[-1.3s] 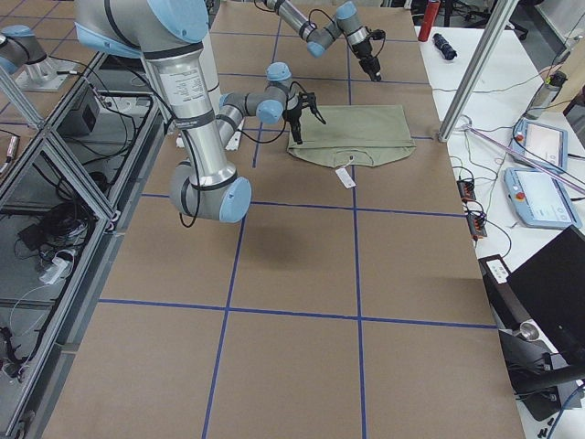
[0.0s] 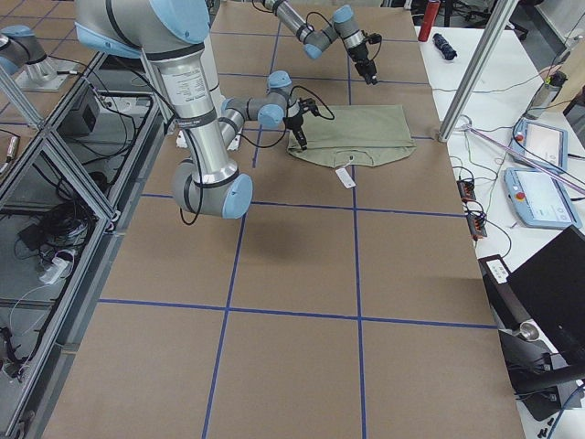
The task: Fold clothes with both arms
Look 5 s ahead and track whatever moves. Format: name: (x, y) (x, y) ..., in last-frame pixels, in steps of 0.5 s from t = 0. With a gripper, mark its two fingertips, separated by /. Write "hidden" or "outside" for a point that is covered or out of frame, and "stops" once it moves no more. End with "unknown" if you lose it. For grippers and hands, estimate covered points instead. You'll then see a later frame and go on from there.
robot's right gripper: (302, 144)/(305, 150) (303, 145)/(303, 145) (303, 150)/(303, 150) (300, 152)/(300, 153) (298, 146)/(301, 153) (301, 143)/(298, 153) (300, 147)/(293, 156) (299, 150)/(292, 159) (300, 151)/(293, 160) (300, 153)/(293, 162) (296, 157)/(295, 158)

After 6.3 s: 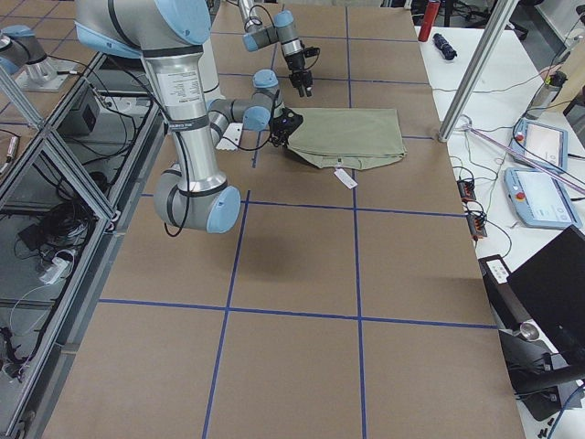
olive green shirt: (346, 137) (346, 137) (346, 137) (346, 137) (334, 132) (325, 128) (333, 130) (336, 131) (338, 133) stops
robot's left gripper: (296, 100)/(303, 100) (282, 107)/(288, 108) (282, 111)/(286, 113) (283, 110)/(284, 110) (275, 95)/(276, 96) (267, 78)/(268, 78) (306, 73)/(306, 73) (340, 79)/(341, 79) (350, 91)/(350, 91) (366, 87)/(370, 88) (370, 80)/(375, 82)
robot's right gripper: (287, 147)/(286, 147) (286, 146)/(286, 147) (286, 146)/(285, 147) (286, 145)/(285, 146) (283, 138)/(282, 139) (285, 125)/(284, 126) (318, 116)/(317, 117) (347, 128)/(346, 129) (359, 136)/(358, 137) (381, 140)/(373, 148) (400, 141)/(386, 158)

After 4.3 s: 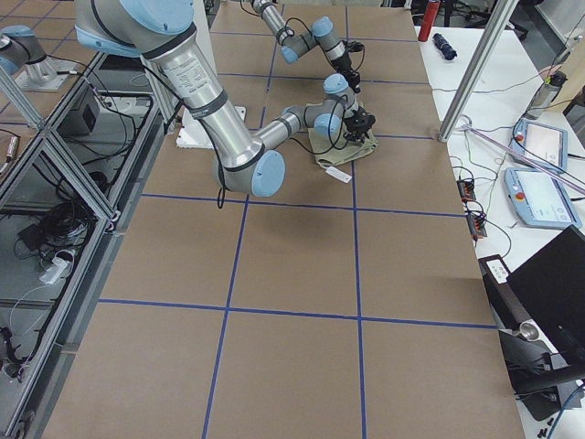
robot's left gripper: (357, 94)/(358, 94) (371, 81)/(377, 83) (363, 75)/(366, 78) (360, 49)/(359, 54) (363, 11)/(359, 16) outside outside outside/(332, 0) stops
robot's right gripper: (366, 140)/(364, 142) (396, 139)/(383, 154) (398, 154)/(388, 173) (396, 206)/(395, 231) (383, 259)/(389, 289) (349, 282)/(354, 314) (333, 272)/(336, 304) (329, 269)/(332, 299) (326, 273)/(328, 304) stops

